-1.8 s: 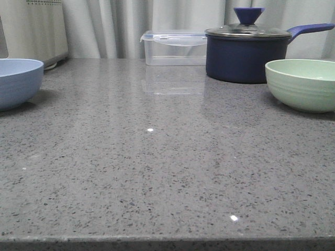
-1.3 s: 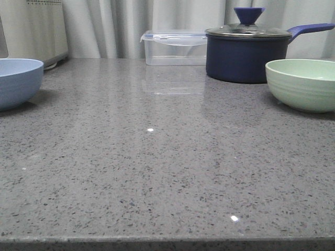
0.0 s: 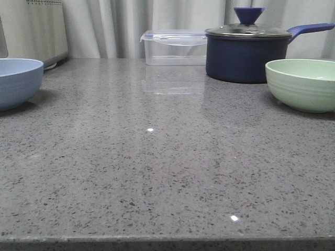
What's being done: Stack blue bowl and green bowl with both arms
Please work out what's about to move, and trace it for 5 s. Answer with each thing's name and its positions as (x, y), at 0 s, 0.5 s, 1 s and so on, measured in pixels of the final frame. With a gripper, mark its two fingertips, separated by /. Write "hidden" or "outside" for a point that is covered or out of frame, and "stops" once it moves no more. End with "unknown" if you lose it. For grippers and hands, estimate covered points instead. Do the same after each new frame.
green bowl: (306, 85) (306, 85) (306, 85) (306, 85) (306, 85) (303, 82) (226, 55) (180, 79) (169, 85) stops
robot's right gripper: outside outside outside outside outside outside (267, 38)/(269, 39) (208, 67)/(210, 67) (206, 60)/(214, 61) (233, 51)/(242, 53) (230, 85)/(230, 85)

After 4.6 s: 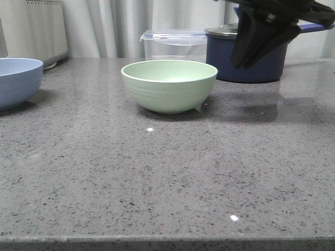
blue bowl: (15, 83) (15, 83) (15, 83) (15, 83) (15, 83) (14, 83) (28, 55) (79, 27) (135, 35) (161, 44) (165, 55)
robot's left gripper: outside outside outside outside outside outside outside outside (114, 1)/(116, 1) (136, 5)/(138, 5) (140, 16)/(141, 16)
robot's right gripper: (236, 60)/(243, 62) (221, 93)/(221, 93) (206, 100)/(206, 100) stops

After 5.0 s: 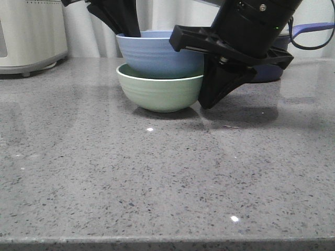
blue bowl: (165, 55) (163, 62) stops
robot's left gripper: (140, 16)/(141, 16) (133, 20)/(146, 17) outside outside outside outside outside outside outside outside outside
robot's right gripper: (205, 99)/(205, 99) (205, 98)/(205, 98) (217, 89)/(217, 89) (314, 41)/(314, 41) outside outside outside stops

